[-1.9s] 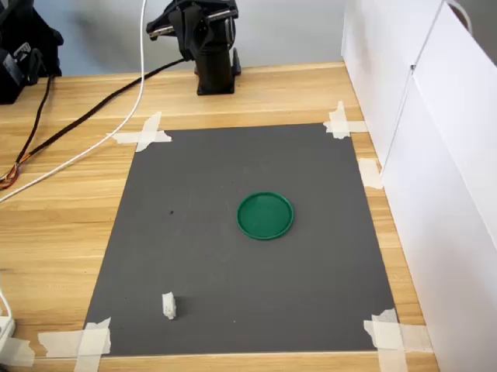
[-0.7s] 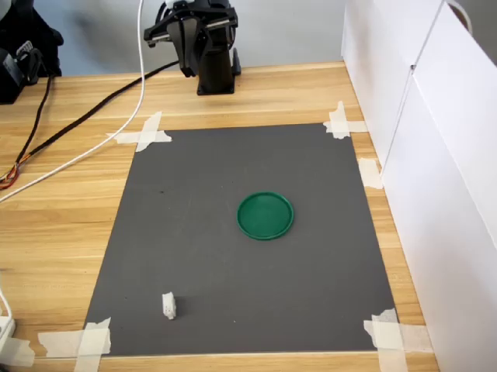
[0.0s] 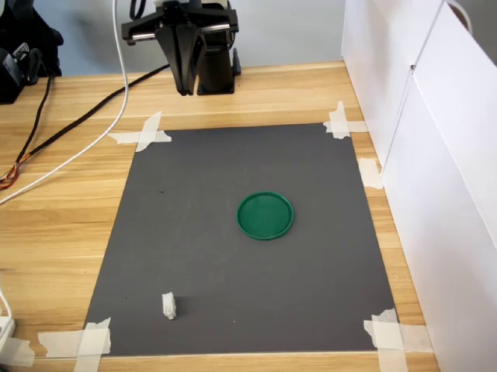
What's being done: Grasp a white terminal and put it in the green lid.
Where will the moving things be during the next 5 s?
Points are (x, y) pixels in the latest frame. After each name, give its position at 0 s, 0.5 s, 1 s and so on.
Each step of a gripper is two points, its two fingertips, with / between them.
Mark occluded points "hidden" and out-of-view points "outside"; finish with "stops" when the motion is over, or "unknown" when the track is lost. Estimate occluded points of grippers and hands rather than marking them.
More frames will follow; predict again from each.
gripper: (188, 93)/(188, 93) (185, 116)/(185, 116) (182, 156)/(182, 156) (189, 186)/(189, 186) (173, 210)/(161, 216) (200, 217)/(139, 252) (203, 239)/(142, 273) (212, 256)/(162, 289) (220, 264)/(175, 296) (185, 260)/(132, 289) (177, 260)/(124, 288)

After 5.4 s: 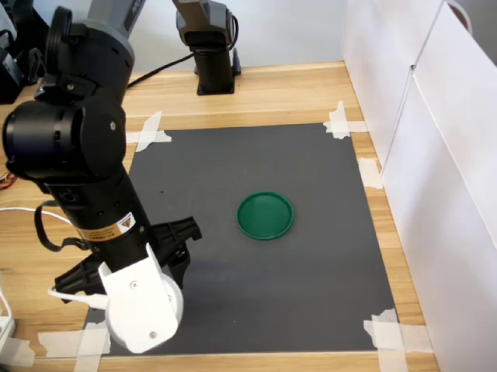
white terminal: hidden hidden hidden hidden hidden (182, 241) (245, 195) (266, 191) (267, 199) (263, 206) (262, 208)
gripper: (182, 281)/(129, 308) (191, 286)/(144, 313) (196, 290)/(154, 315) (166, 300)/(158, 305) (157, 285)/(148, 290) (194, 235)/(185, 241) (257, 184)/(251, 190) (256, 190)/(252, 196) (269, 196)/(265, 202) (267, 200)/(258, 214) (278, 170)/(257, 187)

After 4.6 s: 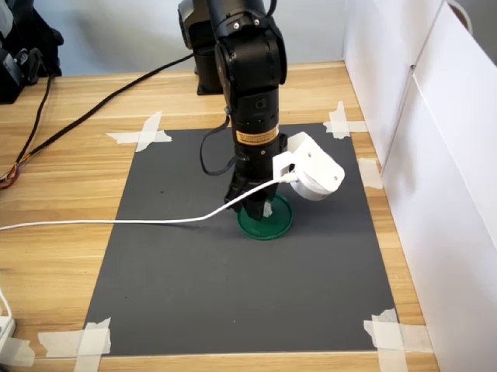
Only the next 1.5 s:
gripper: (269, 198)/(256, 218) (278, 149)/(263, 158) outside (182, 24)/(182, 24)

